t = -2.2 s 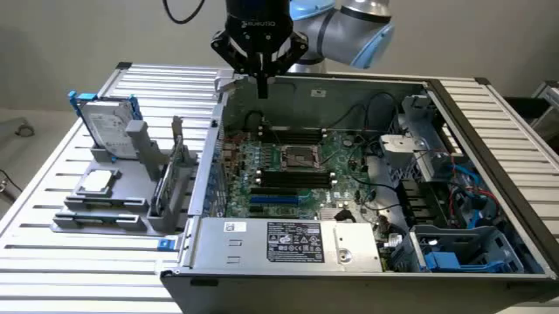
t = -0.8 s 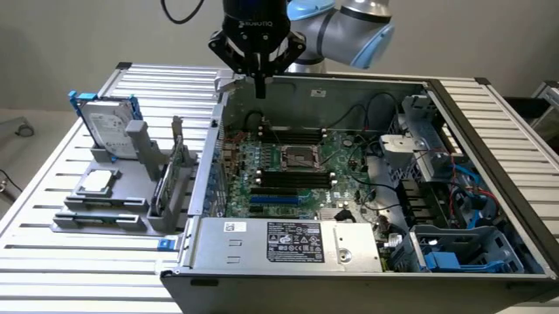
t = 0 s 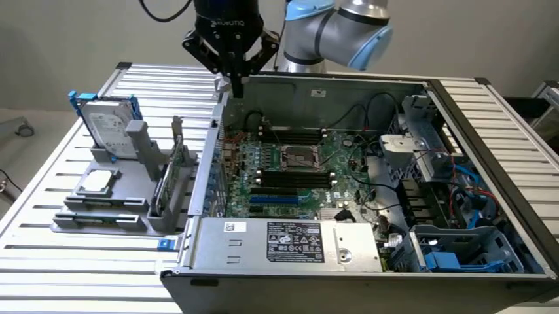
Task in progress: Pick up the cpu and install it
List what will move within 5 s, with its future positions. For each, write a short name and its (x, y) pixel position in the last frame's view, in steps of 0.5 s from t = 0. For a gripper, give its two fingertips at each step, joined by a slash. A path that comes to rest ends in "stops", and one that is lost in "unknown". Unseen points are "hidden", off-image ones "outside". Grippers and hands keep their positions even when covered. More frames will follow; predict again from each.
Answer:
gripper: (240, 96)/(239, 96) (224, 96)/(224, 96) (209, 96)/(209, 96) (194, 95)/(194, 95) (179, 94)/(179, 94) (165, 93)/(164, 93) (151, 94)/(150, 94) (137, 96)/(137, 96) (124, 99)/(124, 99) (111, 102)/(111, 102) (99, 105)/(98, 105)

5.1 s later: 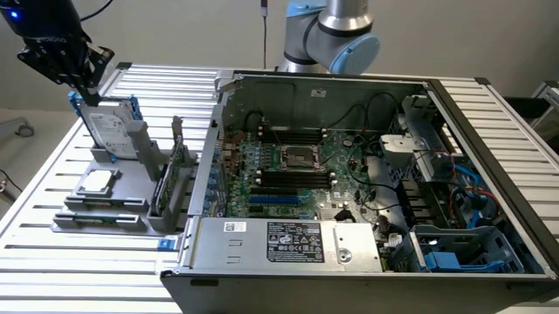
gripper: (96, 106)/(96, 106) (84, 109)/(84, 109) (76, 112)/(76, 112) (76, 112)/(76, 112) (76, 112)/(76, 112) (76, 112)/(76, 112) (77, 112)/(75, 112) (83, 112)/(68, 111) (88, 113)/(61, 112) (92, 118)/(59, 116) (93, 123)/(60, 122)

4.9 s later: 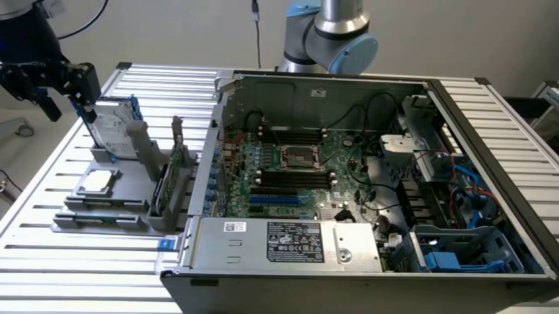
gripper: (93, 122)/(60, 121) (94, 128)/(61, 127) (95, 133)/(63, 132) (97, 138)/(64, 138) (98, 143)/(66, 143) (100, 147)/(68, 147) (101, 151)/(70, 151) (103, 155)/(72, 155) (105, 159)/(74, 159) (107, 163)/(76, 163) (108, 168)/(77, 168)

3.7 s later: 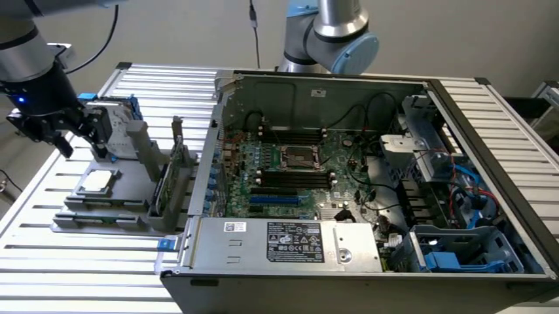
gripper: (104, 157)/(73, 157) (106, 160)/(75, 161) (107, 165)/(76, 165) (108, 170)/(78, 170) (110, 173)/(80, 173) (109, 174)/(79, 174) (111, 177)/(80, 176) stops

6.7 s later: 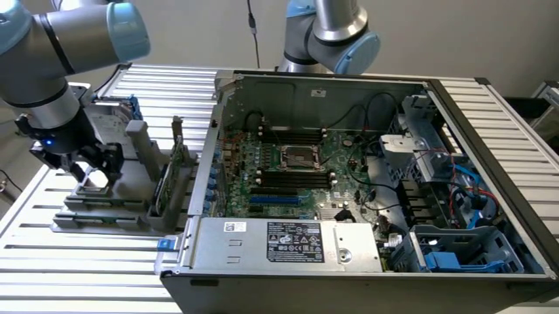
silver square CPU: (97, 181) (97, 181) (97, 181) (97, 181) (98, 181) (98, 180) (97, 178) (93, 172) (89, 166) (84, 158) (78, 149)
gripper: (114, 182)/(85, 181) (115, 182)/(85, 181) (115, 183)/(86, 182) (114, 183)/(87, 182) (113, 183)/(89, 182) (113, 182)/(89, 181) (112, 179)/(88, 178) (110, 176)/(86, 175) (106, 169)/(81, 168) (101, 162)/(76, 160) (96, 153)/(70, 152)

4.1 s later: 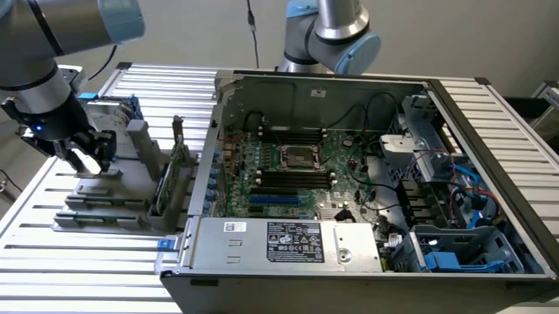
silver square CPU: (88, 165) (83, 156) (77, 147) (73, 139) (70, 129) (67, 118) (72, 111) (82, 105) (93, 100) (106, 98) (120, 95)
gripper: (105, 168)/(80, 167) (100, 160)/(75, 159) (95, 152)/(69, 150) (90, 143)/(62, 141) (86, 133)/(57, 131) (84, 123)/(54, 121) (90, 113)/(60, 111) (101, 108)/(70, 105) (114, 104)/(82, 102) (127, 102)/(95, 99) (141, 99)/(109, 96)

